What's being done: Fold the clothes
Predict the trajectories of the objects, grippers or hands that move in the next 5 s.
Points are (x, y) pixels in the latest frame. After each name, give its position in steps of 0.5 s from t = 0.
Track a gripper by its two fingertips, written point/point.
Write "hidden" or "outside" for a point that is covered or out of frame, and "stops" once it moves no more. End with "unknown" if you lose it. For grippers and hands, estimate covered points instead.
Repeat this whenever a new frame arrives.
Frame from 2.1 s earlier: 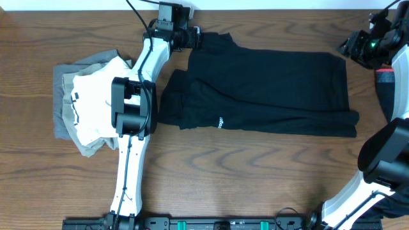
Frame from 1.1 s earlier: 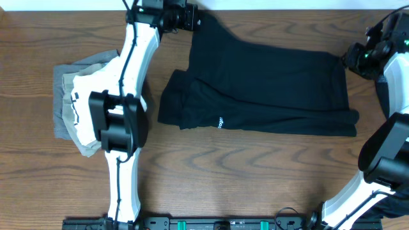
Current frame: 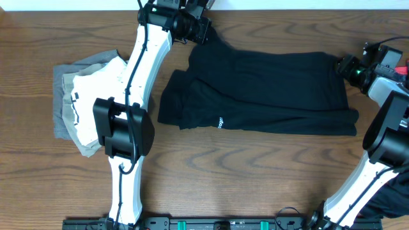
black shirt: (258, 90) (258, 90) (260, 91) (260, 98) (259, 106) (257, 106) (256, 107) (256, 107) (258, 107) (264, 106) (270, 106)
robot's left gripper: (208, 30)/(209, 31) (208, 30)/(209, 31) (206, 38)/(208, 39) (198, 68)/(199, 69) (192, 91)/(194, 91) (187, 106)/(198, 108) (172, 88)/(188, 91) (179, 89)/(195, 92) (179, 89)/(195, 92) (173, 88)/(189, 90) (155, 85)/(170, 83)
robot's right gripper: (337, 62)/(347, 69) (334, 61)/(337, 63) (347, 57)/(347, 57) (346, 67)/(346, 67) (347, 85)/(347, 85) (345, 90)/(347, 93) (340, 94)/(349, 105) (348, 98)/(365, 110) (342, 111)/(344, 113) (371, 104)/(371, 104) (363, 83)/(363, 83)

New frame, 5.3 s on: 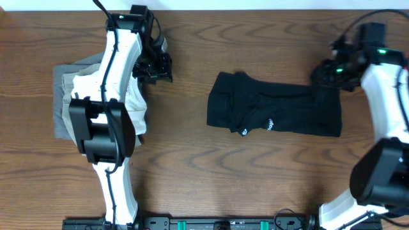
black shirt: (274, 105) (273, 107) (272, 107) (265, 108) (254, 109) stops
robot's left gripper: (155, 83)/(170, 81) (154, 78)/(170, 77) (155, 78)/(170, 76) (154, 79)/(170, 77) (155, 80)/(171, 78) (201, 81)/(215, 85) (204, 88)/(217, 95) (189, 84)/(203, 89) stops
robot's right gripper: (319, 80)/(319, 80) (289, 99)/(301, 101) (330, 94)/(330, 94) (289, 119)/(289, 119) (291, 111)/(292, 111) (289, 110)/(289, 110) (266, 116)/(266, 116) (276, 110)/(276, 110) (270, 132)/(270, 132) (275, 114)/(275, 114) (288, 103)/(288, 103)

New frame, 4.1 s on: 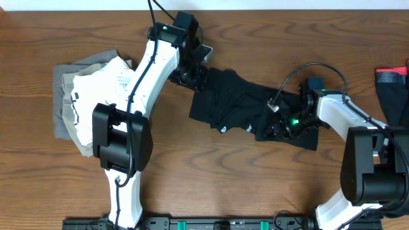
black shirt: (254, 109) (254, 108) (254, 106) (254, 106) (254, 106) (259, 108) (266, 111) (269, 112) (268, 111) stops
robot's left gripper: (189, 84)/(203, 89) (189, 84)/(203, 90) (189, 85)/(203, 89) (188, 83)/(209, 87) (189, 90)/(215, 93) (213, 96)/(231, 97) (221, 104)/(232, 105) (222, 105)/(234, 105) (221, 108)/(236, 107) (228, 111)/(232, 111) (187, 93)/(191, 92)
robot's right gripper: (265, 138)/(265, 138) (282, 107)/(282, 107) (287, 100)/(287, 100) (277, 84)/(282, 87) (286, 87)/(298, 89) (287, 90)/(299, 91) (289, 92)/(301, 94) (295, 111)/(295, 111) (286, 113)/(286, 113) (286, 112)/(286, 112) (310, 108)/(311, 109)

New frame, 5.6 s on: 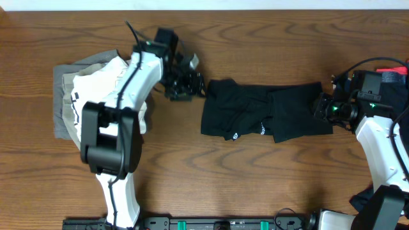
black shirt: (266, 111) (265, 110) (263, 108) (264, 108) (241, 106) (217, 104) (230, 111) (236, 115) (234, 114) (232, 113) (231, 112)
robot's left gripper: (191, 98)/(207, 95) (201, 112)/(219, 105) (208, 108)/(226, 102) (227, 109)/(229, 109) (205, 112)/(206, 111) (191, 85)/(192, 85) (228, 100)/(229, 101) (240, 103)/(262, 112) (232, 96)/(243, 99) (221, 84)/(225, 85) (199, 95)/(214, 97)
robot's right gripper: (310, 106)/(316, 109) (287, 111)/(287, 111) (281, 109)/(281, 109) (281, 109)/(281, 109) (287, 115)/(289, 116) (298, 100)/(304, 101) (299, 100)/(304, 102) (298, 104)/(303, 105) (284, 103)/(290, 104) (252, 105)/(257, 102) (248, 127)/(251, 126)

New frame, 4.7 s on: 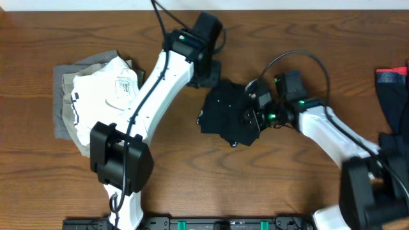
black shirt: (231, 112) (231, 112) (231, 112) (235, 116) (192, 107) (138, 96) (105, 90) stops
robot's left gripper: (202, 81)/(211, 81) (201, 105)/(222, 108) (211, 103)/(230, 103) (225, 110)/(226, 109) (178, 72)/(180, 72) (81, 93)/(89, 87) (60, 111)/(79, 88) (96, 67)/(136, 74) (116, 70)/(153, 79) stops
robot's right gripper: (241, 119)/(245, 116) (248, 126)/(251, 126) (248, 126)/(252, 126) (249, 126)/(252, 126) (270, 84)/(274, 84) (272, 82)/(275, 82) (272, 81)/(281, 80) (287, 74)/(321, 63) (284, 97)/(316, 88) (293, 82)/(330, 69) (314, 116)/(364, 102)

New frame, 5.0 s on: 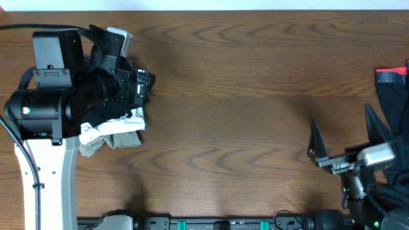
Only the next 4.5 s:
robot's left gripper: (115, 70)/(153, 79) (115, 70)/(153, 79) (115, 70)/(153, 79) (115, 70)/(153, 79) (114, 72)/(152, 81) (101, 77)/(145, 91) (111, 120)/(151, 130) (122, 124)/(156, 133) stops
robot's right gripper: (314, 116)/(364, 102) (300, 126)/(343, 116) (287, 133)/(322, 123) stops

